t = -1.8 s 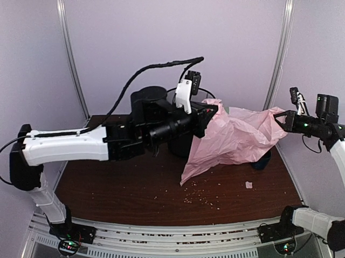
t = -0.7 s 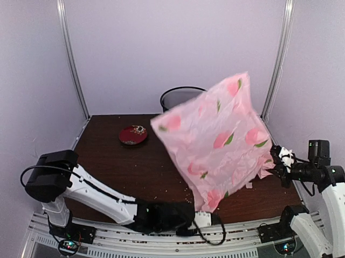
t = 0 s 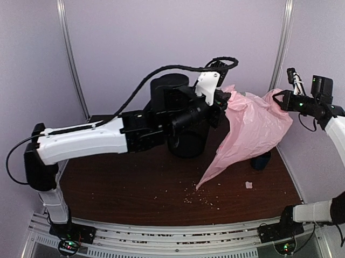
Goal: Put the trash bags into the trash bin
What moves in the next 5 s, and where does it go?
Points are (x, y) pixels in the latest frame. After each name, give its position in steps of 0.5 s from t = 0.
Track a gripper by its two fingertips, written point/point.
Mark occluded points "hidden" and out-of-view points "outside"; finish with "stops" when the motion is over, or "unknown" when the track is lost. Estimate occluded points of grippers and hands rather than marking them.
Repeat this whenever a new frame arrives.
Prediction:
pink plastic trash bag: (251, 129) (236, 136) (234, 152) (235, 147) (172, 140) (125, 136) (109, 130) (104, 128) (107, 131) (109, 133) (104, 126)
black mesh trash bin: (188, 122) (188, 122) (188, 122) (188, 122) (188, 122) (188, 122) (188, 122) (189, 122) (190, 122) (191, 122) (189, 129)
robot's left gripper: (229, 95)/(229, 95) (263, 67)/(263, 67) (214, 220)/(214, 220) (182, 101)/(182, 101) (128, 99)/(128, 99) (88, 94)/(88, 94) (64, 92)/(64, 92) (68, 97)/(68, 97) (68, 98)/(69, 98) (69, 99)/(69, 99) (59, 87)/(59, 87)
robot's right gripper: (272, 96)/(272, 96) (331, 9)/(331, 9) (278, 156)/(278, 156) (276, 106)/(276, 106) (274, 88)/(273, 80) (213, 92)/(220, 87) (190, 109)/(194, 102) (184, 115)/(186, 110) (184, 108)/(188, 100) (183, 120)/(186, 114) (181, 126)/(181, 124)

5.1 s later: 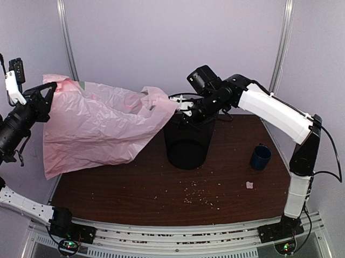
pink plastic trash bag: (102, 124) (102, 107) (116, 100) (142, 72) (192, 61) (204, 67) (202, 79) (202, 90) (172, 76) (170, 81) (165, 77)
black mesh trash bin: (188, 131) (173, 158) stops
robot's left gripper: (56, 83)/(56, 83) (55, 58)/(55, 58) (73, 41)/(73, 41) outside outside (136, 10)/(136, 10) (155, 30)/(155, 30) (154, 56)/(154, 56) (89, 52)/(89, 52) (100, 59)/(100, 59) (91, 57)/(91, 57)
robot's right gripper: (179, 128)/(180, 126) (172, 154)/(172, 152) (171, 158)/(170, 142) (187, 138)/(187, 114) (238, 97)/(245, 78) (241, 89)/(247, 70) (246, 76)/(250, 58) (240, 87)/(245, 66) (238, 116)/(245, 92) (230, 119)/(238, 95) (218, 114)/(227, 91)

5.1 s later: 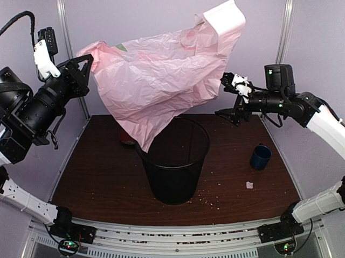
pink plastic trash bag: (164, 76) (167, 84) (174, 102) (182, 125) (164, 107) (155, 127) (152, 145) (149, 146) (131, 144) (137, 144) (157, 147)
robot's left gripper: (91, 57)/(91, 57) (105, 64)/(105, 64) (112, 66)/(112, 66) (122, 70)/(122, 70) (94, 58)/(94, 58) (100, 62)/(100, 62) (108, 63)/(108, 63) (110, 63)/(110, 63) (120, 64)/(120, 64) (168, 79)/(168, 79) (187, 85)/(187, 85)
robot's right gripper: (216, 112)/(225, 90) (207, 100)/(211, 91) (212, 95)/(212, 95) (212, 108)/(212, 108) (224, 117)/(230, 97) (216, 134)/(218, 108) (218, 160)/(215, 129) (209, 145)/(212, 127) (185, 135)/(186, 133) (179, 145)/(181, 139) (201, 142)/(201, 121)

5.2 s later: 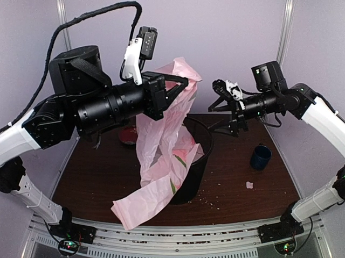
pink plastic trash bag: (163, 148) (171, 148) (181, 151) (182, 153) (185, 155) (186, 160) (185, 166) (182, 160) (177, 147) (172, 141) (173, 139)
robot's left gripper: (186, 81)/(186, 81) (208, 99)/(208, 99) (219, 101)/(219, 101) (208, 99)/(208, 99) (227, 129)/(228, 129) (223, 124)/(223, 124) (214, 121)/(214, 121) (187, 115)/(187, 115) (169, 119)/(169, 119) (168, 111)/(168, 111) (168, 104)/(168, 104)
robot's right gripper: (210, 129)/(209, 110) (181, 82)/(188, 75) (154, 108)/(156, 96) (176, 129)/(175, 116) (182, 78)/(188, 72) (165, 77)/(168, 68) (168, 147)/(163, 130) (164, 149)/(163, 134) (172, 109)/(180, 97) (173, 107)/(183, 98) (217, 81)/(224, 70)

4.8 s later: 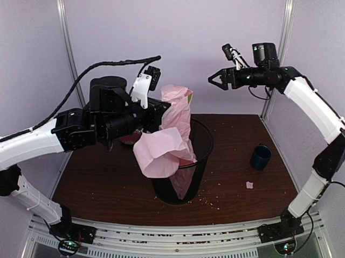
pink plastic trash bag: (170, 142) (177, 137) (181, 137) (181, 137) (182, 137) (178, 146) (175, 150) (176, 146) (177, 143) (175, 147) (174, 152)
robot's left gripper: (169, 106)/(169, 106) (172, 107)/(172, 107) (171, 103)/(171, 103) (167, 106)/(167, 106) (134, 119)/(134, 119) (124, 139)/(124, 139) (119, 141)/(119, 141) (129, 140)/(129, 140) (130, 112)/(130, 112) (123, 122)/(124, 122) (111, 157)/(111, 157)
robot's right gripper: (208, 80)/(220, 77) (195, 115)/(198, 85) (198, 120)/(201, 98) (183, 111)/(186, 98) (217, 122)/(217, 122) (217, 170)/(217, 170) (220, 177)/(218, 170) (226, 166)/(217, 136) (210, 142)/(210, 125) (212, 166)/(212, 165) (213, 196)/(213, 196)

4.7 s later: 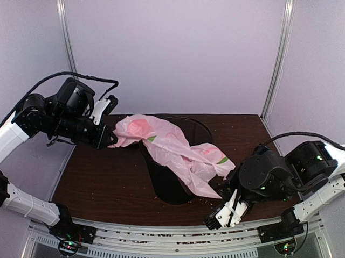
pink plastic trash bag: (175, 152) (173, 153) (170, 153) (173, 158) (175, 160) (172, 160) (169, 157) (170, 155) (174, 156) (177, 157) (178, 157)
robot's left gripper: (116, 140)/(116, 140) (112, 154)/(112, 154) (99, 136)/(99, 136) (101, 145)/(101, 145) (116, 157)/(116, 157) (107, 140)/(116, 145) (107, 141)/(116, 150) (112, 128)/(122, 136) (102, 107)/(112, 118) (123, 151)/(131, 172) (109, 139)/(121, 160)
robot's right gripper: (213, 191)/(213, 191) (215, 199)/(214, 199) (220, 196)/(220, 196) (234, 190)/(234, 190) (228, 203)/(227, 202) (238, 199)/(230, 186) (244, 199)/(236, 175) (229, 182)/(222, 155) (240, 179)/(233, 146) (257, 175)/(254, 140) (248, 171)/(247, 133)

